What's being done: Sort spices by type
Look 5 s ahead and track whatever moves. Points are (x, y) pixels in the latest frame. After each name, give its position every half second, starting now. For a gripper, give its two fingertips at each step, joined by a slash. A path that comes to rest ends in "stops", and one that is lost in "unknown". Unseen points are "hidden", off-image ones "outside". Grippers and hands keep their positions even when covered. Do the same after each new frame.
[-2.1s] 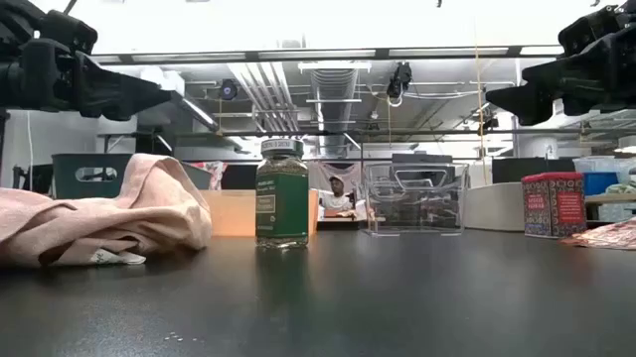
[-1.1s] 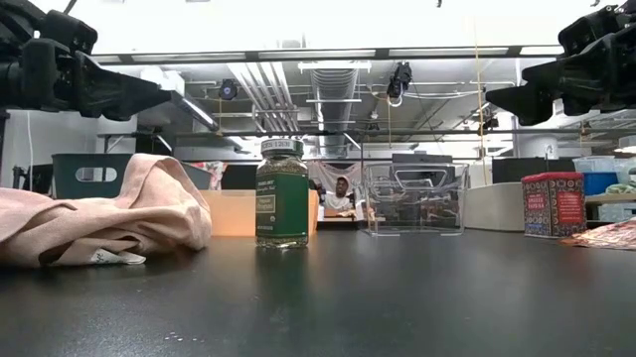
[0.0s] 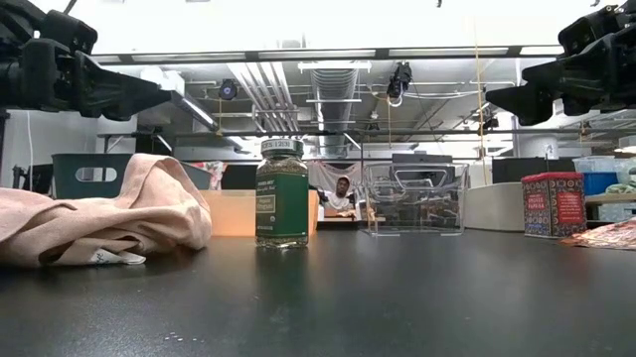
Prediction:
left gripper: (171, 94)/(175, 96) (170, 93)/(174, 95) (168, 71)/(174, 90) (168, 60)/(176, 88) (178, 75)/(185, 91) (180, 50)/(189, 66) (181, 44)/(192, 62) (181, 42)/(193, 62) (181, 38)/(193, 58) (181, 33)/(193, 54) (181, 30)/(194, 52)
right gripper: (486, 94)/(485, 98) (486, 94)/(485, 98) (510, 47)/(486, 71) (510, 15)/(473, 53) (444, 36)/(428, 74) (446, 51)/(446, 91) (415, 63)/(418, 102) (382, 90)/(394, 126) (437, 116)/(473, 141) (509, 123)/(542, 131) (521, 140)/(559, 144)

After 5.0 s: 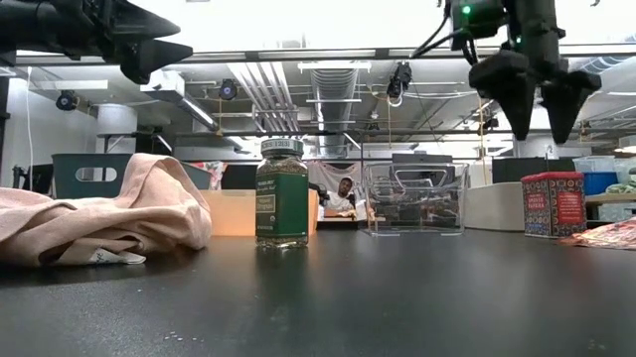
red paprika tin: (554, 204) (554, 204) (554, 204) (550, 204) (471, 125) (474, 112) (487, 120) (491, 157) (491, 178) (491, 197) hidden
clear plastic bin: (414, 199) (414, 199) (414, 199) (414, 199) (407, 190) (358, 198) stops
left gripper: (181, 30)/(194, 52) (181, 30)/(194, 53) (183, 33)/(195, 56) (183, 34)/(195, 56) (183, 34)/(195, 56) (183, 34)/(195, 56) (191, 36)/(202, 60) (193, 29)/(204, 54) stops
right gripper: (521, 140)/(559, 144) (533, 177)/(573, 177) (529, 195)/(570, 192) (538, 195)/(562, 191) (462, 111)/(489, 107) (466, 103)/(488, 97) (478, 115)/(499, 108) (482, 152)/(502, 146) (480, 172)/(503, 167) (480, 188)/(503, 185) (474, 171)/(499, 168)

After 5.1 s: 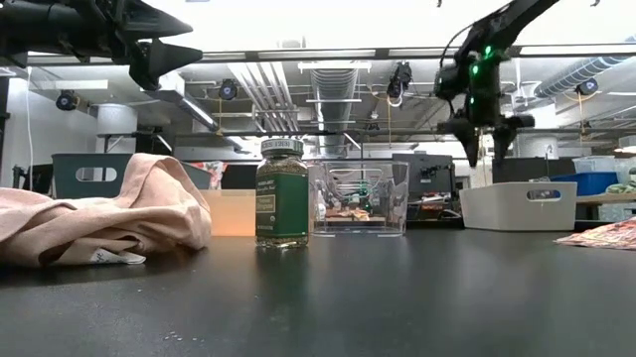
clear plastic bin: (358, 198) (358, 198) (358, 198) (364, 198) (375, 197) (392, 198) (409, 198) stops
right gripper: (473, 168)/(498, 165) (433, 174)/(457, 173) (394, 179)/(416, 181) (393, 192)/(408, 193) (401, 198)/(405, 198) (416, 196)/(420, 196) (430, 194)/(435, 194) (420, 166)/(433, 165) (413, 135)/(423, 133) (398, 154)/(402, 154) (376, 163)/(380, 163)

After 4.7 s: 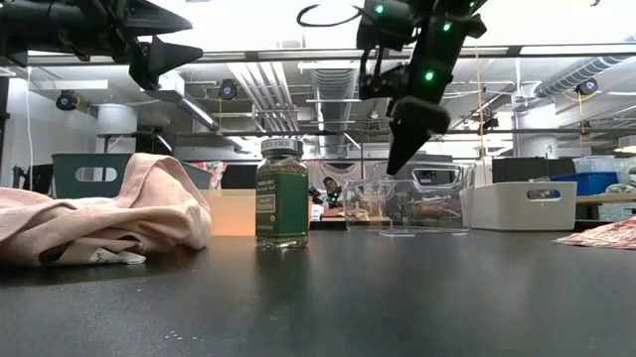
left gripper: (193, 26)/(204, 53) (192, 24)/(204, 52) (192, 22)/(204, 51) (186, 4)/(202, 31) (184, 0)/(200, 27) (189, 0)/(202, 30) (191, 0)/(203, 31) (189, 0)/(202, 20) (187, 0)/(200, 6) (190, 0)/(205, 0) (198, 28)/(211, 28)
right gripper: (389, 175)/(393, 175) (368, 156)/(372, 155) (347, 137)/(352, 136) (297, 149)/(307, 147) (282, 184)/(296, 182) (295, 196)/(302, 193) (305, 197)/(309, 195) (275, 181)/(279, 180) (235, 161)/(240, 161) (220, 169)/(225, 170) (254, 152)/(259, 153)

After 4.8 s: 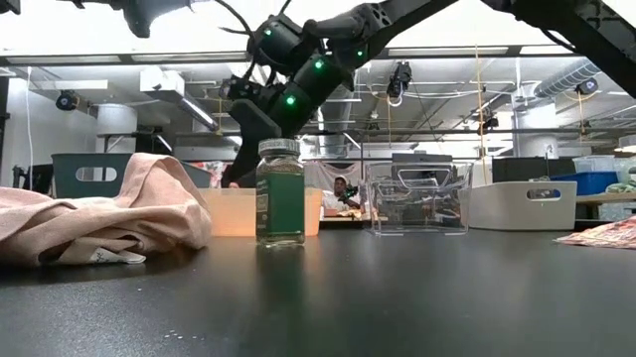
green-labelled spice jar: (280, 193) (289, 195) stops
left gripper: (194, 0)/(210, 0) (205, 69)/(213, 69) (212, 123)/(217, 122) (215, 165)/(220, 163) (219, 207)/(224, 204) (229, 150)/(234, 147) (239, 92)/(243, 91) (244, 57)/(249, 56) (244, 56)/(249, 55) stops
right gripper: (222, 185)/(227, 185) (302, 103)/(307, 103) (336, 69)/(341, 70) (340, 68)/(345, 69) (344, 66)/(349, 68) (361, 78)/(366, 79) (377, 89)/(383, 91) (405, 95)/(411, 95) (449, 91)/(455, 91) (491, 100)/(499, 99) (525, 156)/(545, 158)

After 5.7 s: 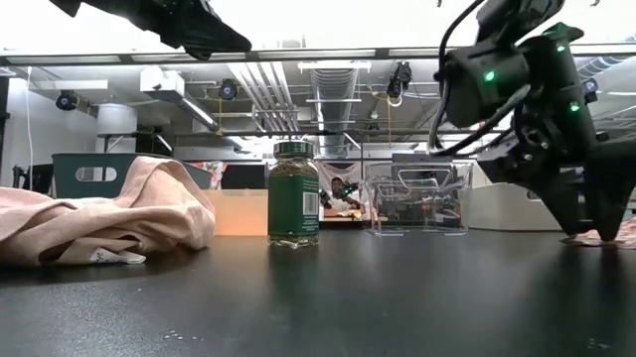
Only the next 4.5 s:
red-orange seasoning packet: (608, 235) (607, 233) (568, 210) (477, 156) (386, 102) (352, 85) (333, 78) (315, 71) (269, 83) (196, 124)
left gripper: (247, 47)/(252, 46) (247, 47)/(252, 46) (248, 44)/(253, 43) (259, 31)/(261, 35) (269, 19)/(268, 26) (286, 27)/(286, 33) (305, 39)/(307, 44) (318, 51)/(322, 54) (271, 68)/(277, 62) (197, 118)/(204, 111)
right gripper: (572, 236)/(608, 241) (587, 239)/(596, 241) (534, 199)/(541, 200) (458, 138)/(462, 141) (382, 78)/(384, 82) (351, 60)/(353, 65) (330, 52)/(333, 57) (315, 46)/(318, 52) (336, 47)/(341, 53) (343, 67)/(350, 73)

